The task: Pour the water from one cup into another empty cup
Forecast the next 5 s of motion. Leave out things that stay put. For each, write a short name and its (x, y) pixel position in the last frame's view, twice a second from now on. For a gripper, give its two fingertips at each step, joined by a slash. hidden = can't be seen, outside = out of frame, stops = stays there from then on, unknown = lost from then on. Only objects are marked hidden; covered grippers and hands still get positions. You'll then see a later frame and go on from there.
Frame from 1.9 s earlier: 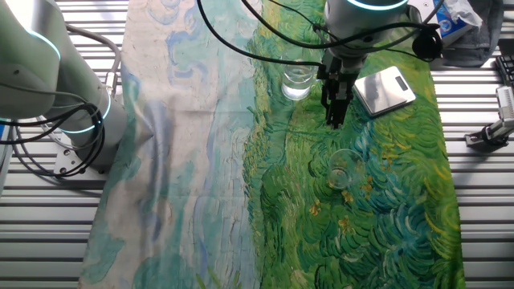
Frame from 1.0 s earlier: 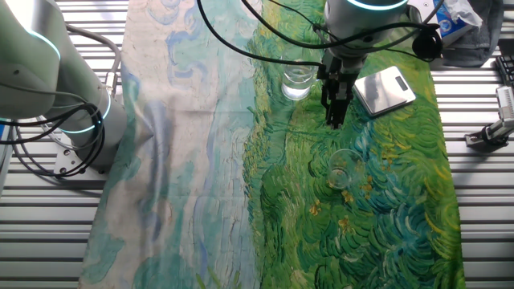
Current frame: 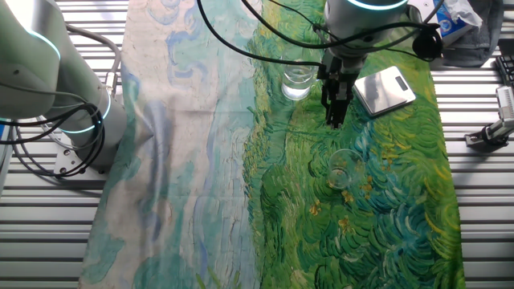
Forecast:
gripper: (326, 80)/(330, 122) (324, 92)/(330, 116) (326, 102)/(328, 107) (329, 99)/(329, 99) (361, 75)/(361, 75) (374, 65)/(374, 65) (373, 66)/(373, 66) (372, 66)/(372, 66) (380, 59)/(380, 59) stops

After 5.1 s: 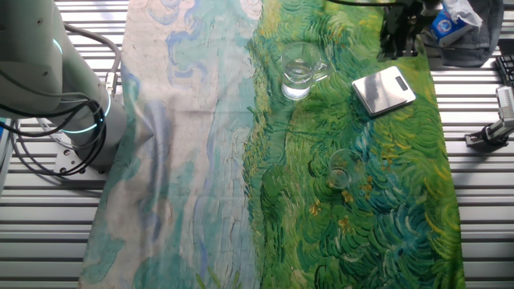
gripper: (380, 59)/(380, 59) (380, 59)/(380, 59) (380, 59)/(380, 59) (369, 62)/(369, 62) (355, 72)/(355, 72) (352, 74)/(352, 74) (351, 74)/(351, 74) (351, 75)/(351, 75) (344, 71)/(344, 71) (334, 65)/(334, 65) (333, 62)/(334, 68)

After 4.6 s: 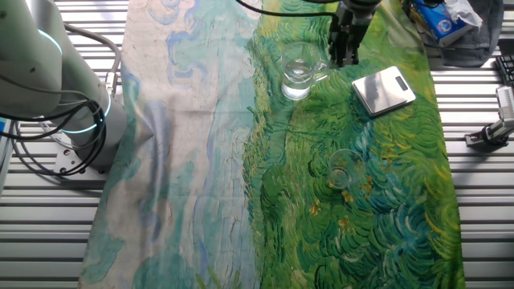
gripper: (335, 65)/(335, 65) (334, 62)/(334, 69) (335, 63)/(336, 71) (347, 79)/(349, 87) (335, 66)/(336, 73) (335, 54)/(335, 61) (334, 54)/(334, 61) (329, 51)/(329, 58) stops

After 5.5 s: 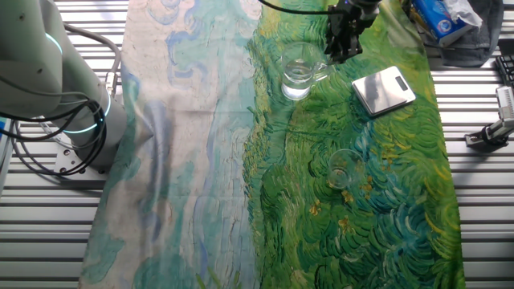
gripper: (328, 53)/(330, 61) (328, 53)/(330, 61) (327, 50)/(328, 57) (326, 52)/(327, 60) (326, 51)/(328, 66) (325, 53)/(328, 67) (325, 55)/(328, 70) (324, 57)/(327, 72) (324, 59)/(327, 73) (323, 61)/(326, 75) (323, 66)/(325, 72)

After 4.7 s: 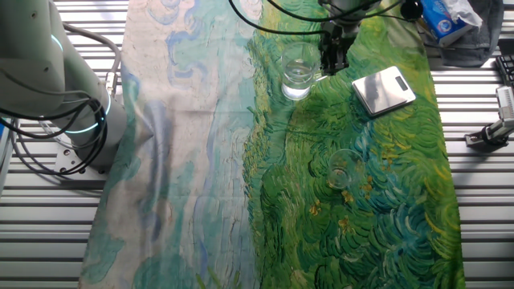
clear glass measuring cup with handle: (301, 71) (301, 71) (301, 71) (301, 70) (302, 69) (303, 68) (306, 70) (307, 73) (308, 76) (308, 79) (306, 85)
gripper: (324, 65)/(325, 72) (323, 66)/(324, 72) (323, 66)/(324, 71) (323, 66)/(324, 71) (324, 65)/(325, 70) (325, 63)/(327, 68) (328, 66)/(329, 71) (328, 69)/(330, 75) (331, 70)/(333, 76) (331, 75)/(332, 81) (330, 79)/(332, 86)

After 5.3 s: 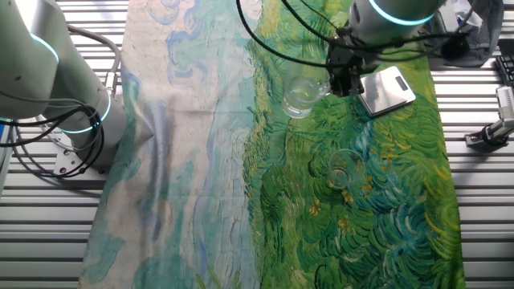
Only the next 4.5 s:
clear glass measuring cup with handle: (305, 88) (306, 93) (304, 96) (303, 97) (304, 98) (304, 97) (304, 97) (312, 101) (319, 104) (325, 107)
gripper: (329, 82)/(330, 89) (328, 88)/(330, 94) (328, 90)/(329, 97) (327, 90)/(329, 96) (327, 90)/(329, 97) (327, 91)/(329, 97) (327, 91)/(329, 97) (336, 98)/(338, 105) (348, 97)/(350, 104) (349, 101)/(351, 107)

